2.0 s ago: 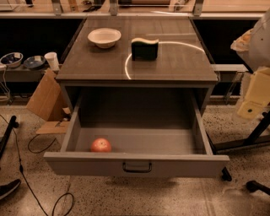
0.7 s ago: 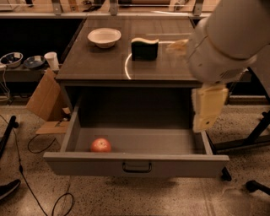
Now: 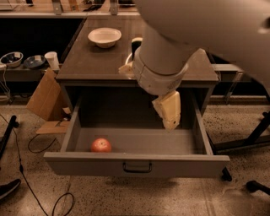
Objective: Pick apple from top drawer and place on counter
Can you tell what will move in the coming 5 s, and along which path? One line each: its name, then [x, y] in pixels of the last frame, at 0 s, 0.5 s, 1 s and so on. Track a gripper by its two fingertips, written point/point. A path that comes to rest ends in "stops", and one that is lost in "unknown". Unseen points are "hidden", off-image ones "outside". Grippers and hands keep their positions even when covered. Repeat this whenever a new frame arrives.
robot gripper: [119, 70]/[170, 129] [108, 88]/[163, 123] [101, 104]/[159, 120] [100, 107]/[157, 122] [94, 116]/[150, 127] [93, 126]/[147, 136] [90, 132]/[142, 141] [82, 135]/[134, 142] [77, 140]/[128, 145] [74, 144]/[124, 148] [76, 147]/[121, 150]

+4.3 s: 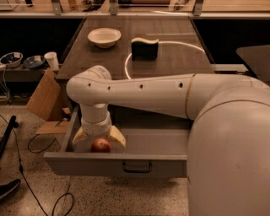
red apple: [101, 147] [101, 147] [101, 147] [103, 147] [107, 146] [112, 131] [112, 111] [109, 91] [102, 76] [100, 71] [101, 69]
robot gripper: [73, 143]/[124, 147] [75, 146]/[122, 149] [77, 149]/[120, 151] [82, 150]/[119, 151] [94, 146]/[120, 148] [98, 129]/[125, 135] [97, 109]/[125, 116] [94, 88]/[122, 97] [86, 73]/[114, 83] [85, 68]/[111, 77] [87, 67]/[112, 76]

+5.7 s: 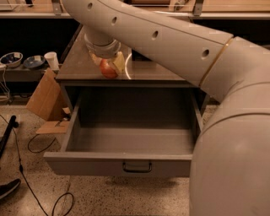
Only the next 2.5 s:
red apple: [110, 68] [112, 65] [114, 63] [115, 62] [113, 62] [111, 62]
robot gripper: [98, 65]/[120, 74] [100, 62]/[122, 72] [103, 60]/[124, 70] [105, 58]/[125, 69] [102, 58]/[123, 70] [100, 57]/[121, 70]

